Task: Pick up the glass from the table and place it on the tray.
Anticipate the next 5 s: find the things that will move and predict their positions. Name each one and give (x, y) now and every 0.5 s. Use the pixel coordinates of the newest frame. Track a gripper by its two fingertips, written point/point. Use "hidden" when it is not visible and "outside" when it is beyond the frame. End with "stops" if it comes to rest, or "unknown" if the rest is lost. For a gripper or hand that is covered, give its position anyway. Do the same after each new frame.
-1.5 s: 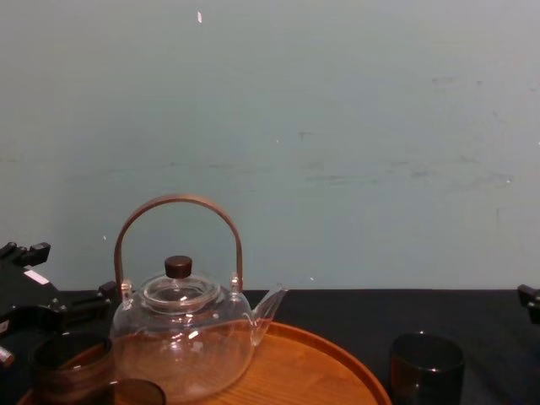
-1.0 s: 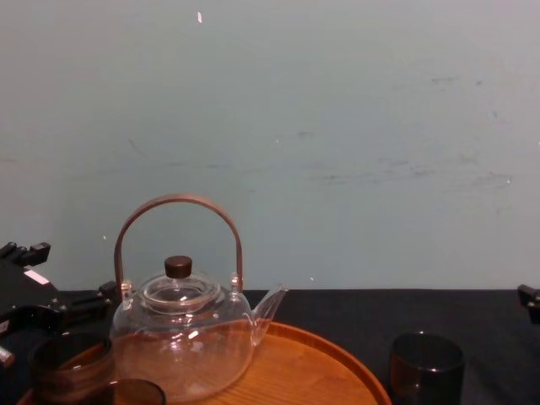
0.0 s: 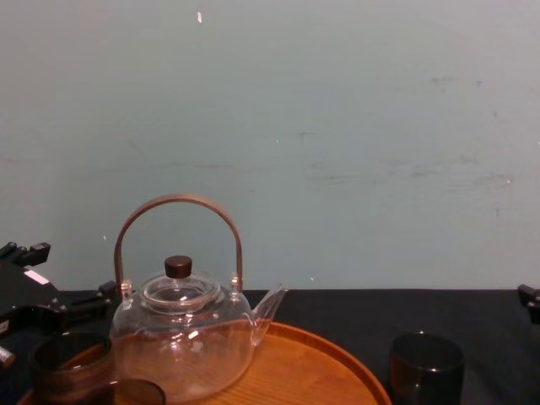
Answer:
right gripper: (521, 294)/(538, 263) (519, 294)/(538, 263) (516, 294)/(538, 262) (485, 342)/(528, 300) (453, 390)/(515, 338) (449, 403)/(516, 376) (450, 403)/(517, 400) outside outside outside outside

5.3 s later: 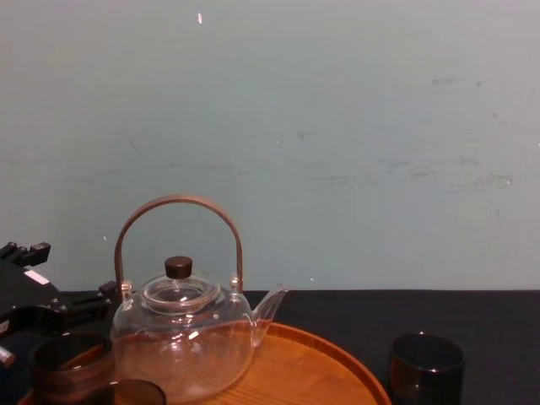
smoky glass cup: hidden hidden hidden hidden (385, 392) (305, 392) (277, 401) hidden hidden hidden hidden
right gripper: outside outside outside outside (349, 403)/(398, 377) (270, 403)/(318, 375) (244, 403)/(292, 398) outside outside (243, 403)/(305, 385) (297, 401)/(357, 369)

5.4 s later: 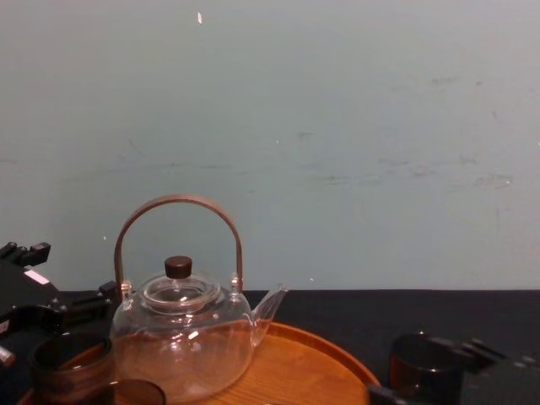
smoky glass cup: (426, 373) (426, 373) (426, 373) (426, 373) (426, 373) (426, 372) (427, 371) (427, 371) (428, 370) (424, 352) (391, 330)
right gripper: (370, 396)/(427, 348) (434, 393)/(496, 358) (456, 382)/(516, 354) (424, 381)/(483, 353) (408, 382)/(464, 354) (401, 380)/(458, 352) (394, 378)/(453, 351) (394, 378)/(451, 351) (395, 377)/(451, 351) (391, 355)/(445, 329) (358, 332)/(412, 303)

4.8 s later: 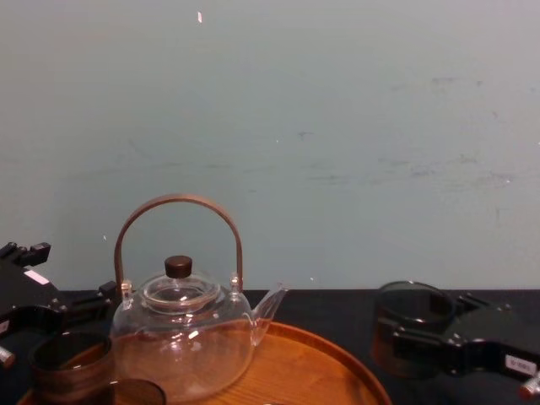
smoky glass cup: (413, 329) (359, 332) (329, 353) (319, 373) (319, 378) stops
right gripper: (380, 330)/(434, 303) (327, 335)/(379, 304) (296, 360)/(347, 326) (287, 387)/(337, 349) (286, 395)/(336, 355) (287, 395)/(340, 353) (293, 362)/(348, 322) (344, 318)/(398, 283) (443, 303)/(496, 272) (496, 309)/(538, 278) (501, 313)/(538, 281)

